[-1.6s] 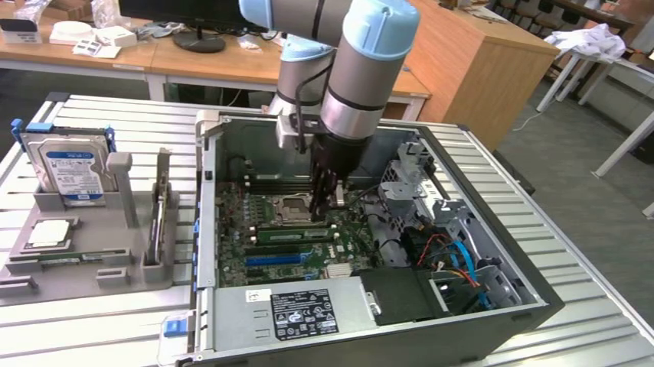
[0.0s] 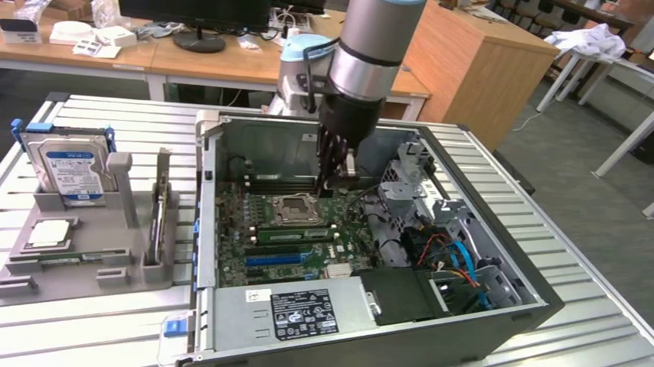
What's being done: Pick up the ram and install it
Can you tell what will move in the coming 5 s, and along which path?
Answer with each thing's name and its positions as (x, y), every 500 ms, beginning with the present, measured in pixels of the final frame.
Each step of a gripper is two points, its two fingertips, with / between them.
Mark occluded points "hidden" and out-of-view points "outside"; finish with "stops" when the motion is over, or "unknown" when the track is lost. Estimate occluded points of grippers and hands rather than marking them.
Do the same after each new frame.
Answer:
gripper: (321, 189)/(323, 196) (323, 182)/(325, 189) (324, 178)/(327, 185) (325, 176)/(327, 183) stops

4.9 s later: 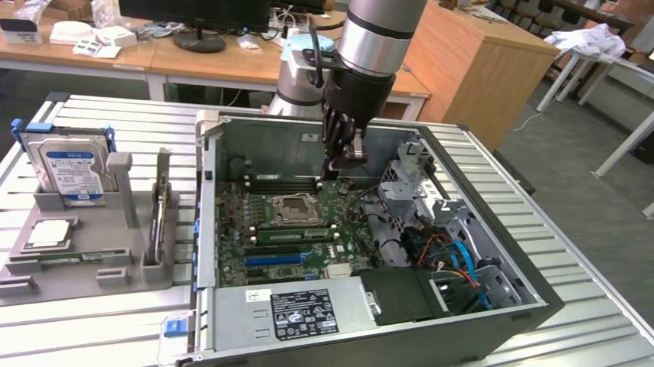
gripper: (327, 178)/(327, 178) (339, 178)/(339, 178) (343, 178)/(343, 178) (348, 178)/(348, 179) (351, 178)/(351, 179) (351, 178)/(351, 179) (351, 178)/(351, 179) (351, 181)/(351, 181) (351, 184)/(351, 184) stops

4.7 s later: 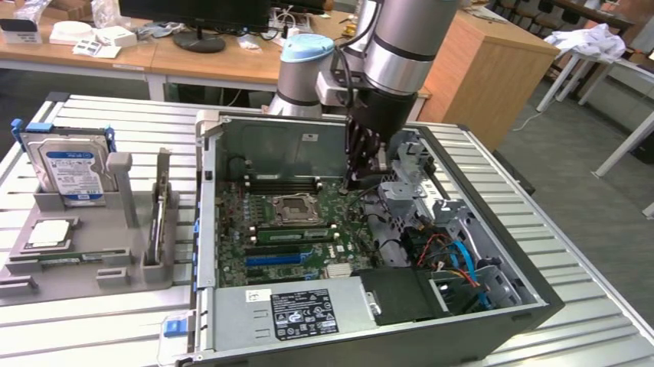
gripper: (350, 187)/(350, 187) (350, 189)/(350, 189) (350, 191)/(350, 191) (350, 192)/(350, 193) (349, 194)/(350, 194) (349, 196)/(349, 196) (349, 197)/(349, 198) stops

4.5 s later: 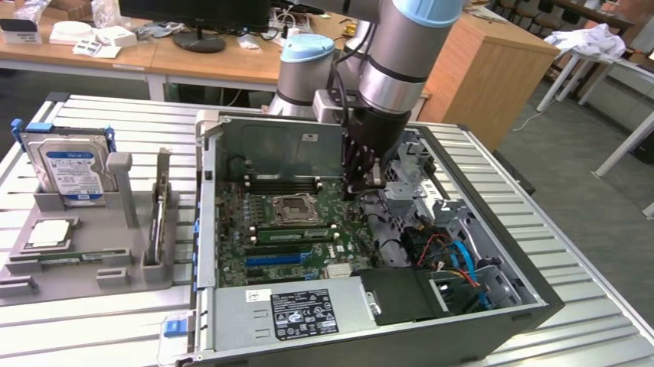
gripper: (346, 199)/(346, 199) (344, 199)/(345, 199) (344, 199)/(345, 199) (344, 201)/(344, 201) (343, 203)/(343, 203) (342, 205)/(342, 205) (342, 207)/(342, 207) (341, 209)/(341, 210) (340, 212)/(340, 212) (339, 214)/(339, 215) (338, 217)/(338, 217)

